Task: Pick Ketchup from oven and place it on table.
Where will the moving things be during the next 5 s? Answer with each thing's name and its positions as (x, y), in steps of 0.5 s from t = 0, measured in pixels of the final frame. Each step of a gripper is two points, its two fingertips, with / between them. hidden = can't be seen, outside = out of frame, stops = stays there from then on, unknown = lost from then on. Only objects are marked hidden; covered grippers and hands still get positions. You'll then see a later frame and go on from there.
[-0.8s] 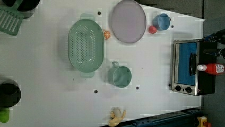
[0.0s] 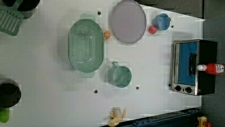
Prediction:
red ketchup bottle: (212, 69) (212, 69) (212, 69) (212, 69) (213, 68) (212, 69) (206, 79) (185, 85) (155, 88) (145, 89) (146, 91)
robot gripper: outside outside outside outside (217, 64)/(218, 71) (215, 63)/(217, 69) outside outside (157, 56)/(163, 65) (156, 53)/(162, 63) (154, 49)/(161, 60)

